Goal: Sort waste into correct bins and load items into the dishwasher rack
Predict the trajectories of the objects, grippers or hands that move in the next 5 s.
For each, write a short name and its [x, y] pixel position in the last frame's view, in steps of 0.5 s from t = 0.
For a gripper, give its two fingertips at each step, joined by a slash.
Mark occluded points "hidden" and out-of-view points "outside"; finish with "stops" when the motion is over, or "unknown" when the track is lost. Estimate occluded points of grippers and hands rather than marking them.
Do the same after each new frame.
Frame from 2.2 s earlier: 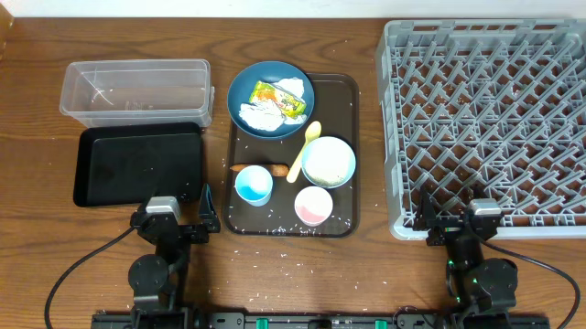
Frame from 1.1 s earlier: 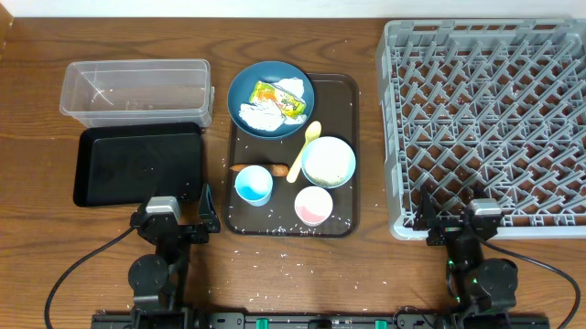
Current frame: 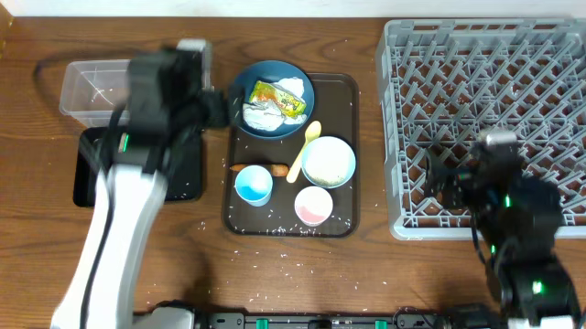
yellow snack wrapper: [277, 99] [277, 99] [278, 99] [278, 102] [277, 106] [224, 85] [177, 91] [168, 104] [171, 112] stops
white paper napkin: [290, 99] [290, 99] [291, 100] [292, 103] [293, 106] [241, 74] [196, 83] [183, 94] stops
robot's left gripper: [196, 87]/[243, 88] [267, 71]/[308, 72] [256, 101]/[288, 79] [268, 97]/[273, 94] [274, 94]/[275, 94] [221, 52]/[222, 52] [147, 77]/[159, 65] [151, 71]/[178, 47] [257, 94]/[288, 79] [260, 111]/[280, 103] [267, 116]/[268, 116]
robot's right gripper: [426, 150]/[481, 142] [417, 142]/[468, 136] [416, 147]/[468, 141] [416, 150]/[467, 144] [416, 150]/[467, 144] [416, 150]/[467, 144] [416, 151]/[467, 145] [416, 153]/[467, 147] [414, 155]/[464, 149] [410, 161]/[459, 155] [410, 161]/[458, 156]

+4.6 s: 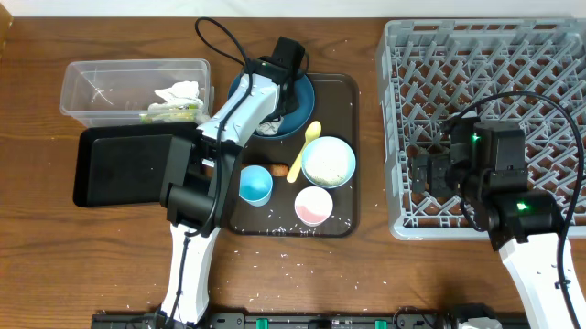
crumpled white tissue: [266, 121] [266, 122] [203, 84] [168, 93] [142, 99] [136, 99] stops
robot's left gripper: [262, 112]/[278, 105] [264, 112]/[265, 112] [193, 61]/[194, 60] [138, 78]/[156, 64] [170, 93]/[195, 82] [265, 95]/[292, 96] [287, 146]/[312, 155] [286, 173]/[311, 180] [307, 198]/[331, 207] [307, 194]/[330, 201] [290, 193]/[313, 200]

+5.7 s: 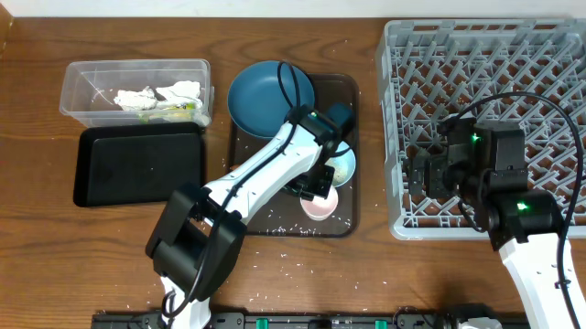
pink cup: [319, 200] [319, 190] [318, 128] [322, 111] [323, 111] [323, 108] [349, 97] [412, 76] [430, 110] [444, 154] [432, 165]
robot's left gripper: [301, 196]/[302, 197] [299, 186]/[300, 186] [293, 128]/[294, 128] [299, 119]/[299, 119] [299, 120]/[300, 119] [298, 120]/[300, 118] [294, 123]/[301, 116] [260, 124]/[275, 118] [234, 122]/[252, 117] [219, 121]/[238, 117] [218, 123]/[237, 119]
robot's right gripper: [405, 163]/[452, 157] [390, 152]/[433, 142] [362, 133]/[390, 102] [347, 129]/[359, 87] [325, 135]/[328, 97] [329, 126]/[331, 98] [357, 107]/[360, 84] [415, 87]/[421, 81] [433, 116]/[452, 121] [443, 156]/[471, 159] [426, 162]/[452, 165]

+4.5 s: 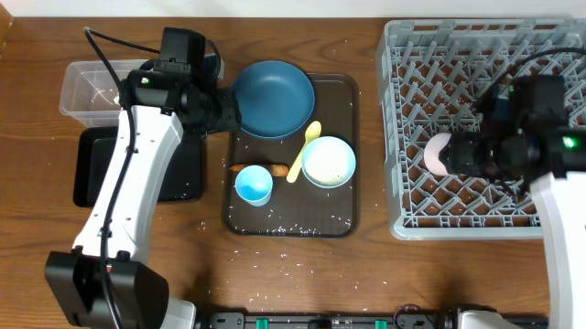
pink cup: [444, 154] [432, 165] [424, 165] stops
light blue cup: [254, 186] [254, 186] [254, 186] [254, 186] [261, 171] [273, 146] [283, 126] [288, 125] [306, 111] [376, 129] [479, 169]
robot's left gripper: [219, 121]/[238, 117] [218, 123]/[237, 119] [218, 130]/[237, 126] [232, 154]/[253, 151] [236, 186]/[247, 184] [258, 161]/[259, 161] [273, 128]/[273, 128] [277, 127]/[277, 127] [276, 129]/[279, 123] [245, 123]/[259, 116] [218, 132]/[236, 124]
robot's right gripper: [443, 156]/[471, 159] [426, 162]/[452, 165] [410, 166]/[455, 170] [422, 128]/[472, 131] [421, 127]/[471, 129] [387, 103]/[427, 99] [329, 118]/[338, 88] [295, 145]/[289, 109] [295, 137]/[291, 113] [415, 116]/[437, 121] [466, 162]/[498, 170]

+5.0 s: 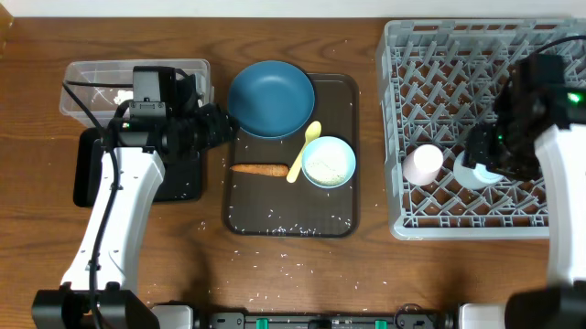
robot's left gripper: [218, 132]/[236, 124] [216, 134]/[235, 126] [244, 135]/[266, 132] [286, 149]/[308, 153] [258, 131]/[283, 131] [289, 161]/[313, 164] [294, 174]/[317, 177] [303, 167]/[319, 168] [329, 153]/[349, 157] [344, 173]/[362, 181] [351, 176]/[352, 176]
robot's right gripper: [466, 162]/[498, 170] [467, 163]/[502, 172] [456, 147]/[503, 160] [429, 125]/[477, 132] [357, 87]/[397, 86] [342, 101]/[382, 99] [352, 103]/[392, 103] [358, 105]/[398, 105] [392, 95]/[434, 100] [411, 95]/[454, 102] [411, 95]/[454, 102]

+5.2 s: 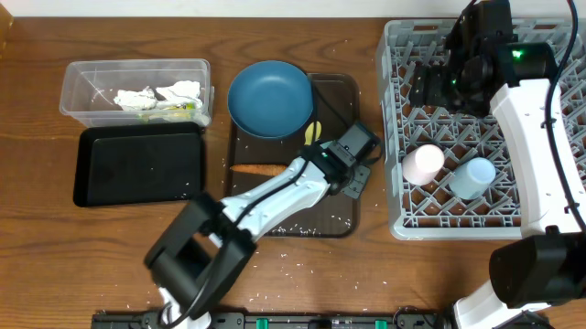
light blue bowl: [328, 162] [268, 151] [202, 143] [168, 142] [155, 143] [147, 144] [146, 144] [166, 141] [234, 150] [293, 173] [303, 181]
white rice: hidden hidden [168, 152] [162, 157] [152, 167] [146, 173] stops
robot's left gripper: [350, 173]/[351, 174] [292, 144]/[293, 144] [203, 131]/[204, 131] [161, 126]/[161, 126] [135, 129]/[135, 129] [134, 132]/[133, 131] [126, 128]/[126, 127] [141, 124]/[140, 123] [257, 146]/[257, 146] [326, 181]/[327, 181] [313, 179]/[333, 182]

